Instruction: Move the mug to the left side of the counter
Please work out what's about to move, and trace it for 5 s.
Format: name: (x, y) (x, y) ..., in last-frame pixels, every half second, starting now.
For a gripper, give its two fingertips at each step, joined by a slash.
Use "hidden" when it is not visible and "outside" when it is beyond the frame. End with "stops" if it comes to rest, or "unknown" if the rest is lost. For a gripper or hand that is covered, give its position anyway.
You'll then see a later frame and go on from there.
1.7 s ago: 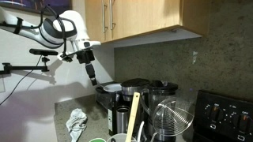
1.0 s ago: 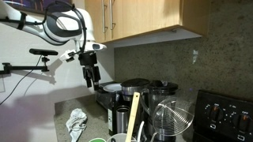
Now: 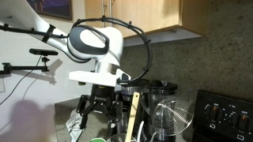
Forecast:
gripper: (108, 134)/(84, 128) outside outside/(80, 139) (104, 123)/(80, 119) outside outside outside outside outside outside outside

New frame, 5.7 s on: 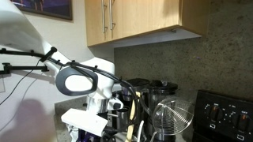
white mug with green interior: hidden hidden (83, 132) (78, 121) (73, 106) (78, 100) (78, 101) (78, 99) (79, 100) (81, 100) (86, 100)
gripper: outside outside (85, 129)/(84, 129) (79, 111)/(78, 110) (73, 97)/(72, 97) (77, 94)/(76, 94) (77, 96)/(77, 95) (76, 93)/(76, 93) (77, 94)/(77, 94) (80, 96)/(79, 95) (85, 94)/(84, 94)

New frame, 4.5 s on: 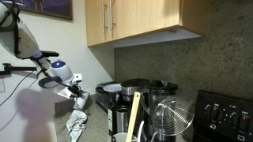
white mug with green interior: (81, 101) (86, 99) (94, 104) (93, 108) (92, 106) (87, 105) (87, 112) (89, 114) (89, 113) (88, 114) (86, 114)
gripper: (79, 96)/(79, 96) (84, 94)/(84, 94) (93, 100)/(93, 99) (97, 100)/(97, 100) (94, 98)/(93, 98) (87, 98)/(87, 97) (87, 107)/(86, 107) (88, 112)/(88, 112) (86, 120)/(85, 119) (83, 119)/(83, 119) (84, 114)/(84, 114)

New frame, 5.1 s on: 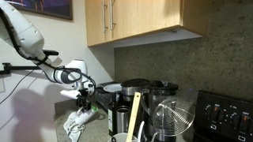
white mug with green interior: (86, 114) (85, 113) (85, 113) (87, 113) (89, 113) (91, 114) stops
gripper: (84, 113)/(84, 113) (83, 112)/(83, 112) (83, 112)/(83, 112) (85, 111)/(85, 111) (89, 111)/(88, 111) (90, 111)/(90, 111) stops

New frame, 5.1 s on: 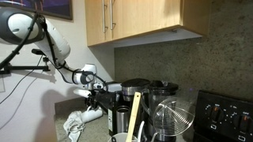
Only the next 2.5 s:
gripper: (91, 111)/(91, 111) (93, 111)/(90, 110) (95, 111)/(88, 108) (95, 109)/(86, 107) (97, 102)/(89, 101) (98, 99)/(89, 97)

